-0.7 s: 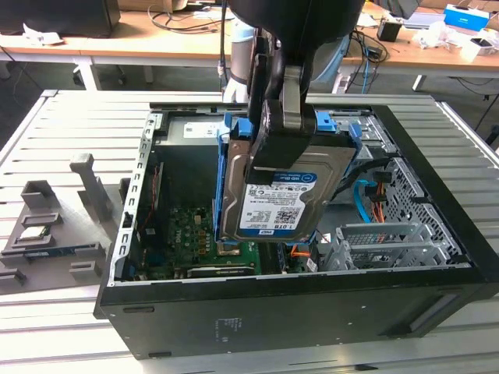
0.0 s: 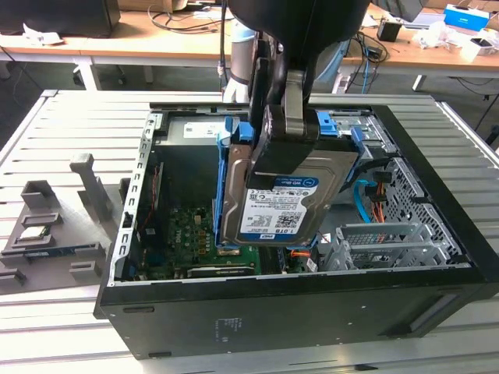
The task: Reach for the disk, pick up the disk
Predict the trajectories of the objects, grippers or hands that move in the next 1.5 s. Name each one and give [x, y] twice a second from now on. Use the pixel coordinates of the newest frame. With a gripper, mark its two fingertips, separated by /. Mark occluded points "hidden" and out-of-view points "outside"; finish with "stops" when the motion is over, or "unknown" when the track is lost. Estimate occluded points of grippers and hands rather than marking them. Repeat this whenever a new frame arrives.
hard disk in blue caddy: [281, 187] [311, 186] [346, 186] [386, 185]
gripper: [285, 181]/[289, 202] [310, 178]/[316, 199] [364, 173]/[372, 194] [383, 171]/[393, 192]

